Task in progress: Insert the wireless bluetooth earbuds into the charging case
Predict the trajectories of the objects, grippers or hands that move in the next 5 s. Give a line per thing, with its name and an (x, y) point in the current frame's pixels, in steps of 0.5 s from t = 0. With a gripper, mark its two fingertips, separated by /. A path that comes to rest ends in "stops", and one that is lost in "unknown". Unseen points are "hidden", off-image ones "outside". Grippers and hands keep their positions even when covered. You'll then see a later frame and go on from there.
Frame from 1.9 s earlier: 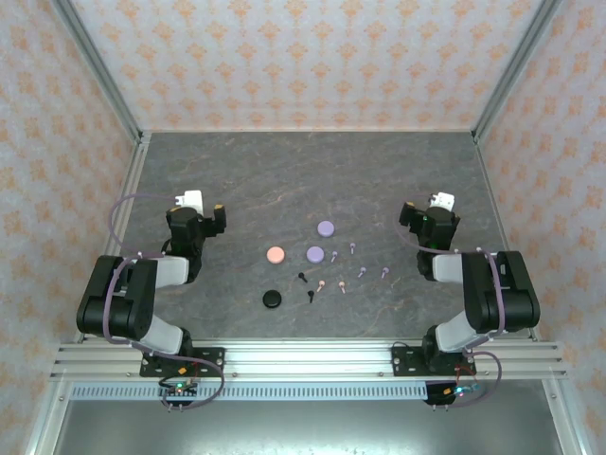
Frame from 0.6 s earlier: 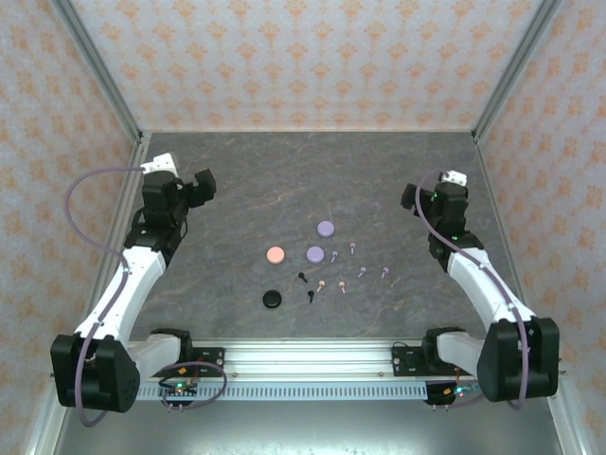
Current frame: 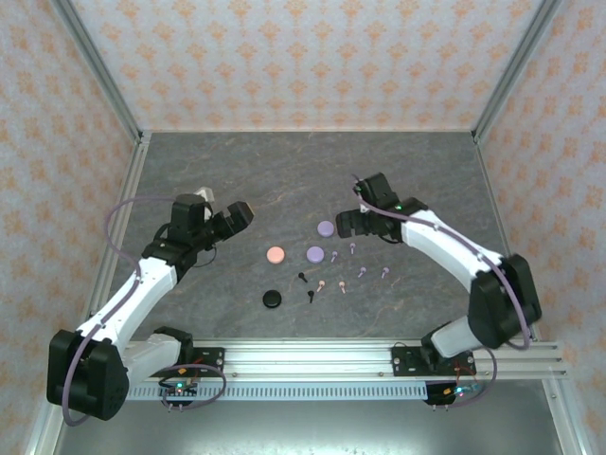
purple charging case: (326, 228) (326, 228) (326, 228) hidden hidden hidden (326, 208) (324, 202) (323, 203) (318, 201) (314, 200)
robot's left gripper: (223, 226)/(248, 211) (227, 224)/(251, 208) (225, 221)/(250, 205) (224, 221)/(249, 206) (224, 221)/(249, 206) (226, 220)/(251, 204) (255, 212)/(273, 201) (291, 203)/(305, 200) (311, 208)/(321, 205) (317, 209)/(323, 208) (318, 209)/(322, 209)
robot's right gripper: (345, 225)/(378, 219) (320, 234)/(343, 219) (316, 239)/(333, 226) (318, 237)/(332, 226) (320, 238)/(333, 229) (323, 236)/(333, 228) (324, 217)/(334, 208) (323, 210)/(331, 199) (320, 213)/(328, 201) (318, 215)/(326, 203) (317, 217)/(328, 201)

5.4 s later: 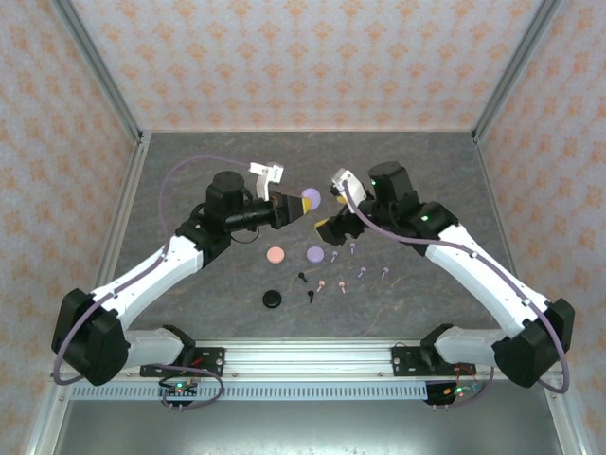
purple charging case: (311, 199) (299, 195) (296, 192) (297, 194) (297, 196) (299, 200) (303, 206) (305, 205) (306, 206) (305, 202) (309, 198)
robot's left gripper: (307, 202)/(309, 202) (293, 197)/(295, 200) (294, 197)/(296, 199) (294, 198)/(297, 200) (295, 201)/(297, 204) (294, 205)/(297, 209) (300, 211)/(302, 216) (302, 209)/(304, 213) (302, 210)/(304, 215) (301, 208)/(303, 212) (304, 203)/(306, 207)
robot's right gripper: (318, 225)/(338, 200) (322, 201)/(339, 188) (305, 194)/(320, 182) (303, 183)/(319, 172) (320, 178)/(337, 170) (345, 214)/(360, 216) (359, 252)/(373, 254) (358, 266)/(370, 268) (358, 269)/(367, 270) (361, 267)/(366, 267) (357, 220)/(361, 219)

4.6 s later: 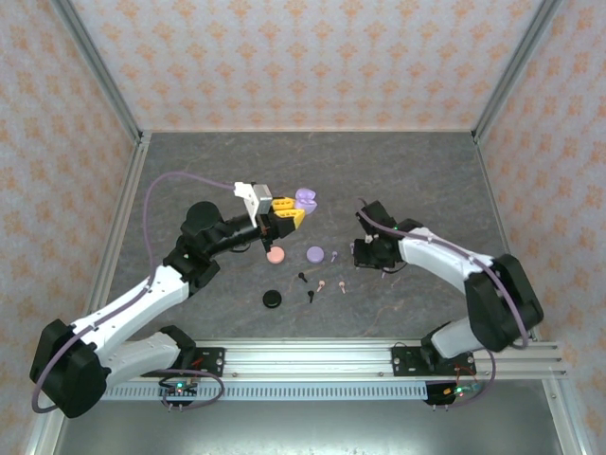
purple charging case: (305, 201) (310, 197) (314, 194) (316, 195) (318, 197) (318, 197) (318, 198) (318, 198) (318, 198) (319, 198) (317, 191)
first purple earbud: hidden hidden (339, 186) (324, 189) (318, 191) (317, 191) hidden hidden hidden hidden (318, 185)
robot's left gripper: (301, 206)/(303, 210) (304, 203)/(306, 207) (310, 199)/(312, 202) (313, 199)/(314, 203) (314, 201)/(316, 205) (315, 202)/(316, 205) (315, 202)/(316, 206) (315, 203)/(316, 207) (315, 204)/(317, 207) (316, 203)/(317, 206) (314, 199)/(316, 202)
robot's right gripper: (360, 261)/(365, 261) (355, 208)/(360, 207) (341, 176)/(345, 173) (323, 184)/(327, 181) (318, 184)/(322, 180) (318, 185)/(321, 182) (319, 188)/(322, 184) (319, 192)/(323, 188) (316, 194)/(320, 190) (312, 191)/(327, 179) (328, 173)/(344, 166)

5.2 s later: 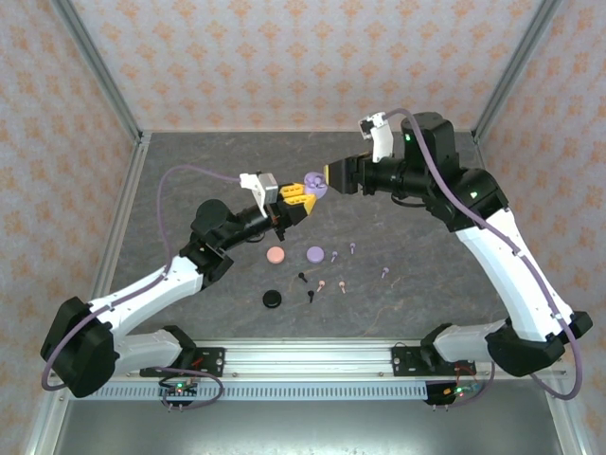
robot's right gripper: (326, 171)/(343, 165) (315, 173)/(331, 170) (316, 178)/(329, 176) (313, 180)/(326, 178) (311, 182)/(323, 180) (310, 182)/(322, 180) (307, 184)/(321, 181) (315, 181)/(333, 178) (365, 203)/(381, 209) (377, 261)/(390, 265) (380, 267)/(391, 270)

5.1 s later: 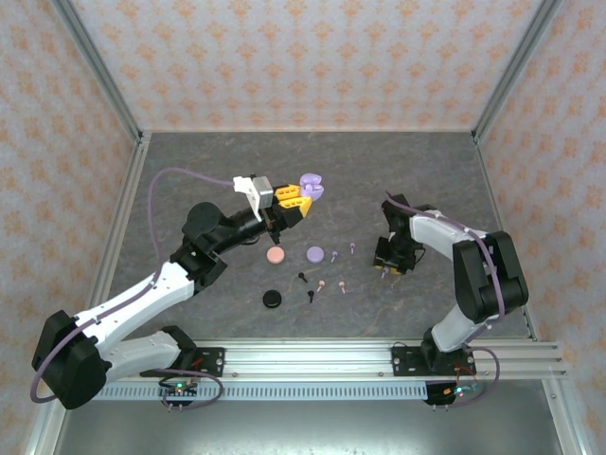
purple charging case: (311, 187) (311, 188) (311, 189) (314, 190) (318, 191) stops
second purple earbud: (384, 272) (384, 272) (384, 270) (370, 247) (353, 220) (336, 193) (329, 189) (328, 191) hidden hidden (325, 188)
robot's right gripper: (380, 267)/(391, 270) (381, 266)/(390, 269) (384, 267)/(389, 269) (380, 224)/(385, 225) (358, 177)/(364, 178) (338, 177)/(343, 178) (330, 173)/(336, 174) (329, 176)/(335, 176) (327, 179)/(333, 179) (324, 181)/(333, 182) (338, 169)/(362, 172)

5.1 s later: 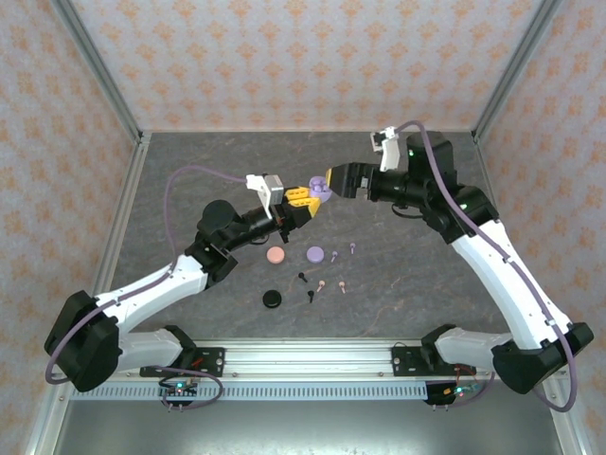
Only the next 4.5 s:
purple charging case: (320, 190) (320, 190) (321, 192) (320, 192) (289, 185) (271, 189) (272, 201) (271, 208) stops
robot's left gripper: (316, 195)/(318, 198) (316, 193)/(318, 197) (317, 194)/(319, 197) (318, 196)/(320, 200) (290, 183)/(293, 184) (270, 193)/(273, 192) (276, 205)/(279, 204) (266, 211)/(276, 207) (239, 189)/(254, 185) (202, 188)/(228, 181)
robot's right gripper: (329, 176)/(354, 177) (310, 185)/(324, 179) (311, 186)/(322, 180) (320, 191)/(335, 183) (360, 170)/(386, 182) (361, 180)/(385, 196) (364, 181)/(388, 197) (367, 185)/(392, 201) (362, 208)/(394, 217) (321, 246)/(347, 230)

